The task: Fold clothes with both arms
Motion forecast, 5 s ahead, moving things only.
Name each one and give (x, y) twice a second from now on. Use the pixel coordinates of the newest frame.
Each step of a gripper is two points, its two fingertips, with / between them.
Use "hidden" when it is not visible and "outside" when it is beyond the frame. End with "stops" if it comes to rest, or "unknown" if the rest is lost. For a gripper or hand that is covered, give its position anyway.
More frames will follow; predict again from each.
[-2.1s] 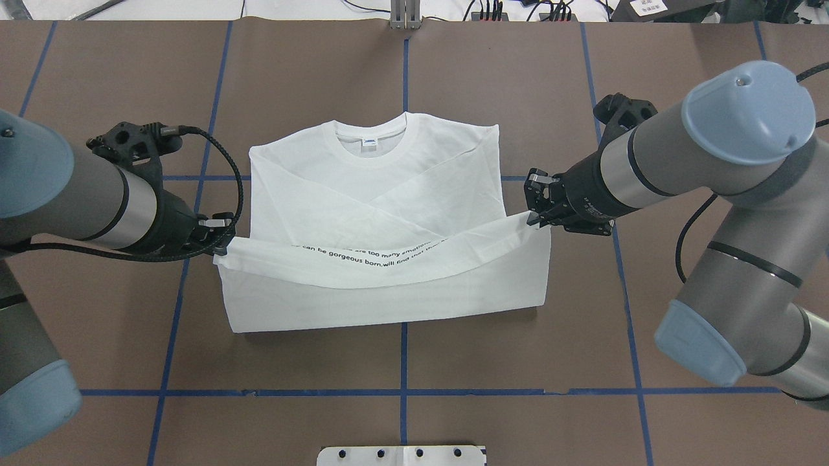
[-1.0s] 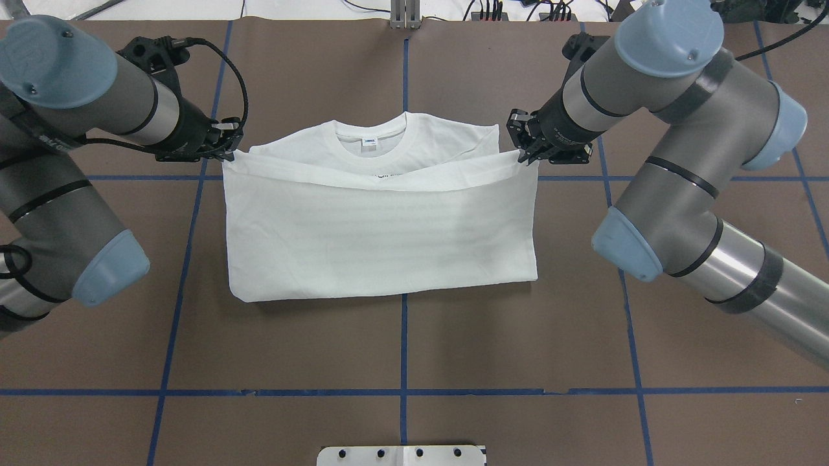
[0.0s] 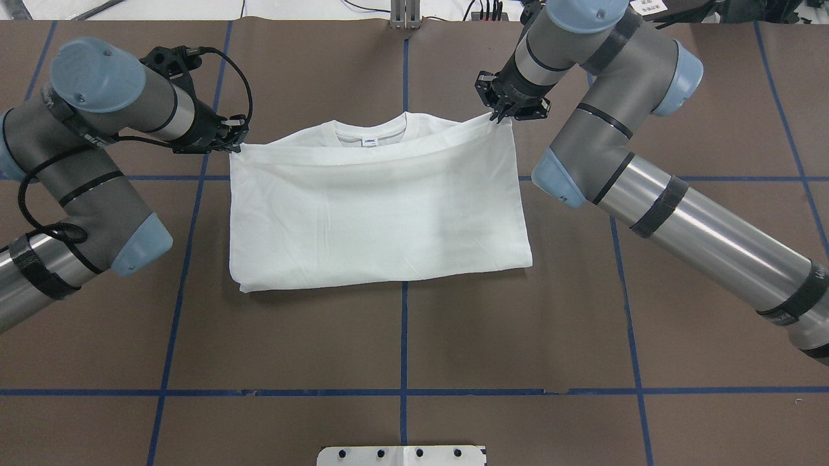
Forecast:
white T-shirt: (378, 203) (378, 197) (377, 194) (377, 193) (378, 195) (378, 195) (378, 195) (378, 195) (378, 195) (380, 197) (396, 208)
robot's left gripper: (234, 148)/(236, 148) (237, 135)/(239, 135) (233, 133)/(235, 133) (231, 132)/(233, 131) (230, 132)/(234, 131) (211, 130)/(247, 120) (204, 124)/(249, 111) (201, 121)/(246, 106) stops
robot's right gripper: (494, 117)/(496, 118) (491, 106)/(493, 107) (487, 102)/(489, 103) (488, 103)/(491, 104) (482, 102)/(488, 105) (474, 99)/(504, 111) (488, 144)/(532, 158) (501, 202)/(545, 213) (492, 226)/(533, 235) (497, 232)/(526, 239) (523, 252)/(524, 252)

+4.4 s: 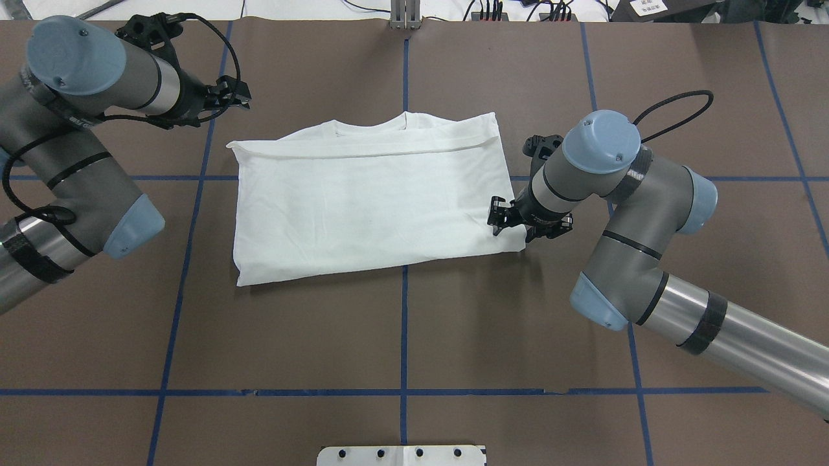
white T-shirt: (378, 195) (394, 206) (412, 219) (474, 274) (521, 352) (521, 352) (521, 352) (521, 352) (521, 352) (521, 352) (512, 345)
robot's left gripper: (199, 121)/(244, 106) (197, 123)/(242, 108) (195, 119)/(240, 104) (196, 117)/(241, 102) (198, 118)/(244, 102) (220, 141)/(266, 128) (289, 236)/(336, 220) (339, 335)/(385, 314) (355, 339)/(397, 319) (355, 330)/(389, 314) (364, 318)/(376, 312)
robot's right gripper: (496, 232)/(525, 238) (520, 247)/(521, 247) (563, 285)/(564, 286) (618, 392)/(619, 392) outside outside (549, 378)/(602, 371) (560, 317)/(613, 315) (546, 299)/(601, 299) stops

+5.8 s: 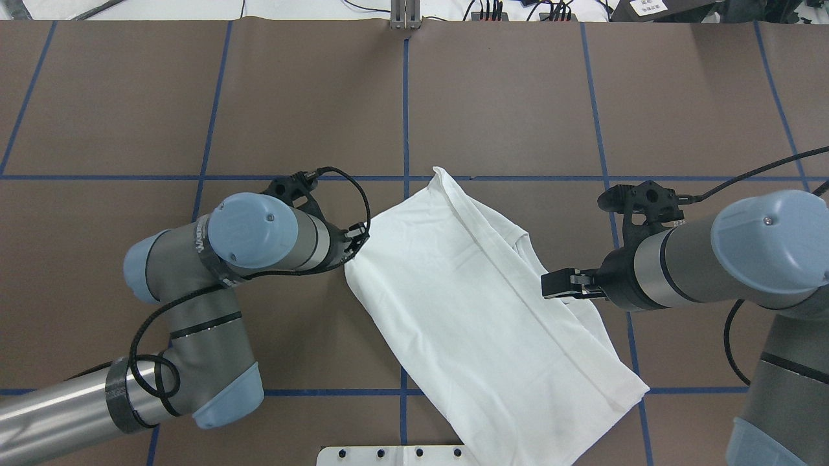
white T-shirt: (488, 325) (454, 280) (439, 251) (432, 230) stops
robot's left gripper: (345, 249)/(347, 248) (337, 178)/(339, 177) (349, 133)/(351, 132) (355, 108)/(357, 107) (343, 96)/(368, 90) (326, 96)/(368, 85) (282, 135)/(328, 124) (282, 165)/(330, 153) (297, 186)/(344, 172) (301, 190)/(348, 177) (307, 193)/(353, 180)
robot's right gripper: (547, 292)/(603, 293) (548, 286)/(603, 288) (547, 282)/(603, 284) (546, 278)/(601, 280) (544, 275)/(599, 278) (525, 278)/(579, 277) (487, 284)/(539, 274) (469, 308)/(517, 291) (472, 326)/(518, 307) (478, 329)/(524, 309) (495, 326)/(540, 306)

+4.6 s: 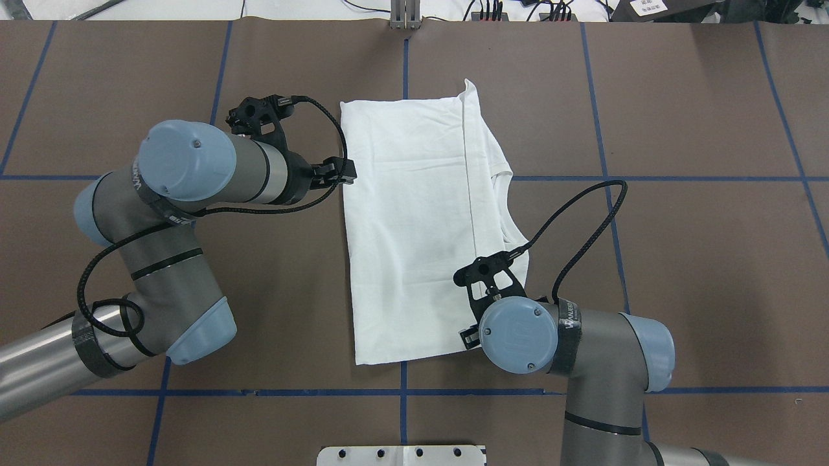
robot's left gripper: (302, 191)/(348, 178) (308, 193)/(354, 180) (319, 191)/(367, 178) (328, 187)/(375, 174) (327, 187)/(375, 174) (316, 224)/(362, 210) (341, 331)/(387, 312) (352, 359)/(396, 340) (360, 356)/(399, 340) (374, 351)/(389, 345) (373, 344)/(375, 344)
robot's right gripper: (480, 329)/(525, 309) (499, 325)/(544, 306) (545, 312)/(590, 291) (581, 300)/(629, 278) (518, 255)/(566, 236) (496, 254)/(546, 236) (491, 260)/(542, 243) (492, 258)/(544, 242) (494, 258)/(545, 242) (495, 257)/(546, 242) (489, 263)/(542, 253)

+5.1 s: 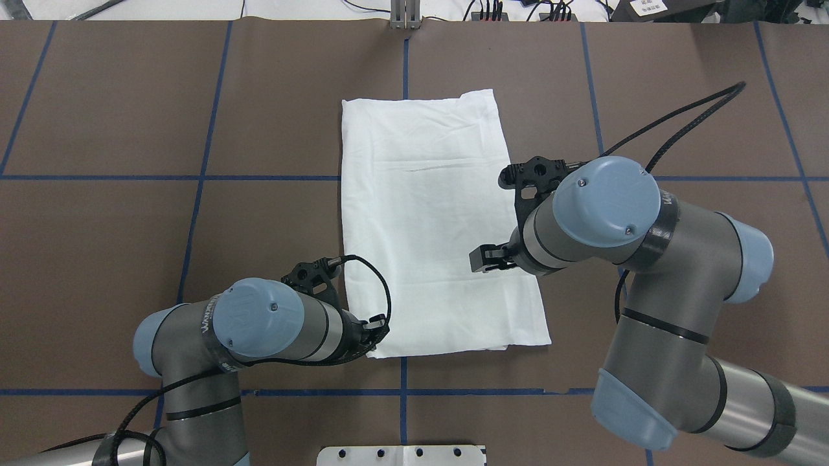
white T-shirt: (435, 230) (433, 232) (433, 232) (433, 232) (433, 232) (434, 233) (428, 243) (423, 253) (414, 273) (400, 304) (397, 299)
robot's left gripper: (370, 344)/(372, 344) (369, 346)/(371, 346) (370, 347)/(372, 346) (371, 348)/(373, 347) (373, 347)/(374, 347) (373, 347)/(375, 347) (373, 347)/(375, 346) (367, 350)/(369, 349) (344, 385)/(347, 384) (324, 433)/(327, 433) (321, 407)/(324, 406)
robot's right gripper: (484, 268)/(538, 262) (472, 297)/(524, 315) (478, 321)/(523, 351) (477, 335)/(520, 364) (475, 339)/(518, 368) (481, 341)/(505, 357) (488, 345)/(491, 347) (481, 345)/(483, 347) (474, 371)/(477, 373) (473, 407)/(477, 410) (455, 353)/(458, 355)

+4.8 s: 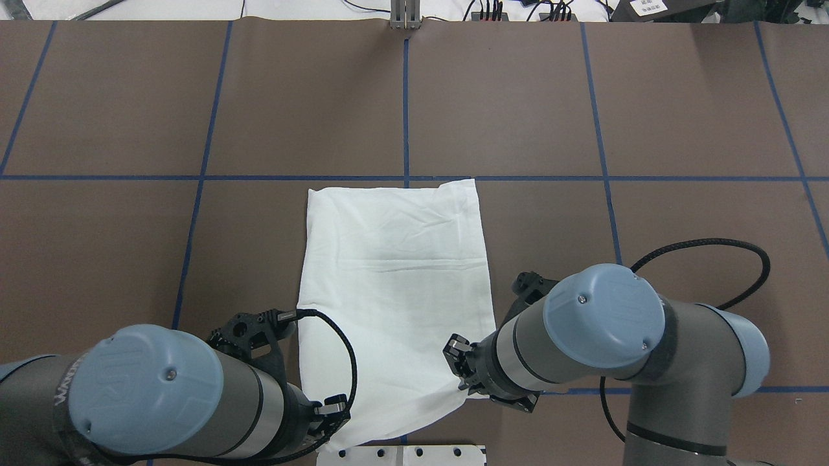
white T-shirt: (396, 308) (399, 280) (388, 265) (391, 259) (390, 256) (388, 252) (386, 244) stops
robot's left gripper: (323, 427)/(325, 426) (322, 338)/(324, 337) (309, 256)/(311, 255) (324, 235)/(326, 234) (329, 207)/(330, 206) (330, 196)/(331, 195) (332, 186)/(334, 186) (328, 181)/(330, 180) (323, 180)/(338, 173) (297, 169)/(339, 147) (263, 148)/(309, 128)
robot's right gripper: (461, 375)/(464, 377) (452, 309)/(455, 311) (438, 263)/(441, 265) (441, 232)/(444, 234) (431, 219)/(434, 221) (435, 211)/(438, 213) (437, 201)/(439, 203) (441, 197)/(443, 199) (438, 193)/(446, 200) (434, 171)/(469, 202) (476, 131)/(518, 157)

